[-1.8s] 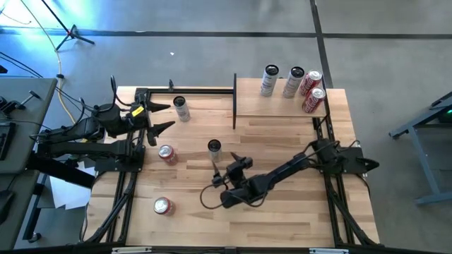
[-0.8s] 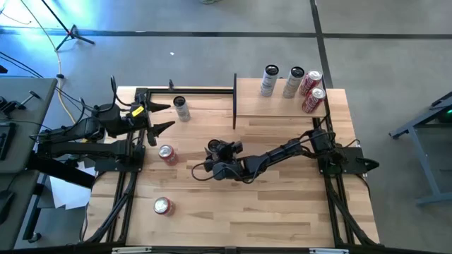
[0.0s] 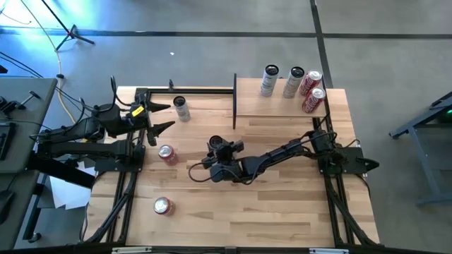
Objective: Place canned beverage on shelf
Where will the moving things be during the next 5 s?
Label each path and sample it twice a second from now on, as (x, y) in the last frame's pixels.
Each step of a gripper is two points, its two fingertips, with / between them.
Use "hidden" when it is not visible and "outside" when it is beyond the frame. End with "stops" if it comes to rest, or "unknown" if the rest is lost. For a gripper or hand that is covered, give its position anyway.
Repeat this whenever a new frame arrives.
tall silver can with black lid: (217, 147) (231, 128) (260, 116) (287, 109) (292, 108) (293, 104) (294, 101) (293, 99) stops
robot's right gripper: (208, 142)/(218, 137) (223, 122)/(235, 119) (254, 109)/(267, 107) (279, 103)/(292, 104) (285, 101)/(298, 102) (288, 95)/(300, 98) (288, 92)/(301, 95) (289, 90)/(302, 94) stops

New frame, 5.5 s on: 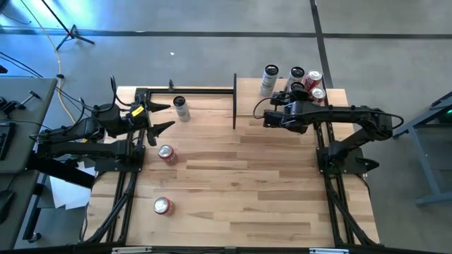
robot's left gripper: (172, 107)/(176, 121) (172, 107)/(176, 121) (172, 107)/(176, 121) (172, 107)/(176, 121) (172, 107)/(176, 121) (172, 107)/(176, 121) (172, 107)/(176, 121) (172, 107)/(176, 121) (172, 107)/(176, 121) (172, 105)/(176, 119) (175, 101)/(181, 111)
robot's right gripper: (287, 88)/(303, 92) (284, 92)/(300, 96) (283, 97)/(299, 100) (283, 103)/(300, 105) (276, 124)/(292, 126) (238, 147)/(252, 148) (223, 149)/(238, 148) (237, 160)/(253, 155) (244, 184)/(258, 173) (253, 203)/(265, 188) (263, 212)/(275, 199)

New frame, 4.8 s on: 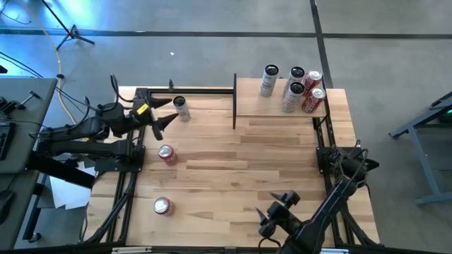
robot's left gripper: (173, 100)/(179, 113) (177, 101)/(184, 111) (180, 111)/(187, 117) (177, 102)/(186, 105) (178, 101)/(188, 105) (175, 97)/(186, 99) (171, 96)/(183, 98) (171, 98)/(185, 98) (173, 102)/(187, 103) (174, 107)/(187, 108) (177, 105)/(186, 106)
robot's right gripper: (258, 207)/(270, 193) (268, 221)/(280, 208) (264, 228)/(276, 215) (260, 234)/(272, 221) stops

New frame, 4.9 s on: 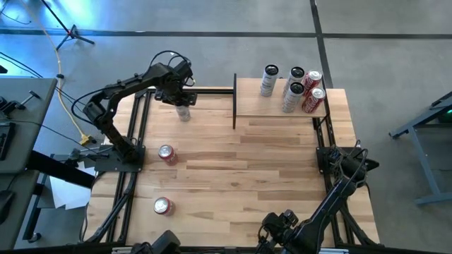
tall silver can with black lid: (182, 109) (181, 106) (187, 107) (199, 121) (219, 123) (224, 125) (229, 132) (235, 139) stops
robot's left gripper: (176, 105)/(187, 106) (176, 101)/(185, 103) (180, 99)/(190, 104) (190, 114)/(199, 120) (216, 113)/(224, 120) (217, 117)/(225, 124) (225, 133)/(232, 141) (233, 138)/(239, 146) (236, 137)/(241, 146) (235, 134)/(242, 144) (235, 131)/(241, 142)

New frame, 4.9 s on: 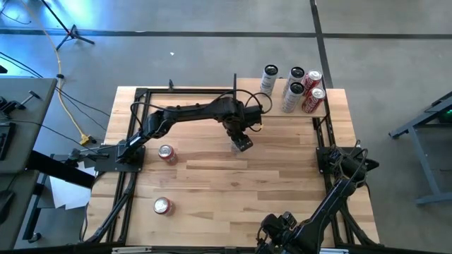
robot's left gripper: (234, 132)/(241, 142) (230, 124)/(238, 137) (204, 112)/(216, 125) (165, 133)/(177, 144) (152, 124)/(163, 134) (153, 131)/(162, 141) (153, 135)/(163, 145) stops
robot's right gripper: (257, 239)/(269, 226) (257, 240)/(269, 227) (257, 242)/(268, 228) (256, 242)/(268, 229) (255, 246)/(266, 232) (250, 244)/(260, 230) (249, 213)/(262, 202) (233, 170)/(249, 168) (221, 149)/(237, 148) (223, 144)/(239, 144) (220, 151)/(236, 151)

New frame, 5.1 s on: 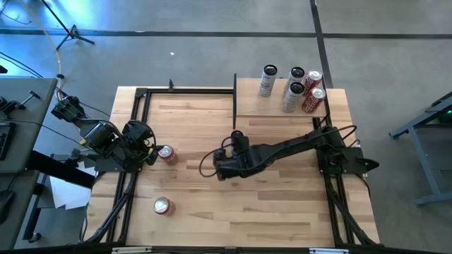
robot's right gripper: (221, 153)/(237, 153) (226, 148)/(242, 150) (228, 143)/(244, 147) (229, 135)/(244, 141) (232, 136)/(243, 140) (229, 140)/(240, 141) (228, 145)/(239, 142) (226, 142)/(237, 140) (224, 144)/(241, 141) (223, 152)/(242, 151) (219, 156)/(237, 154)

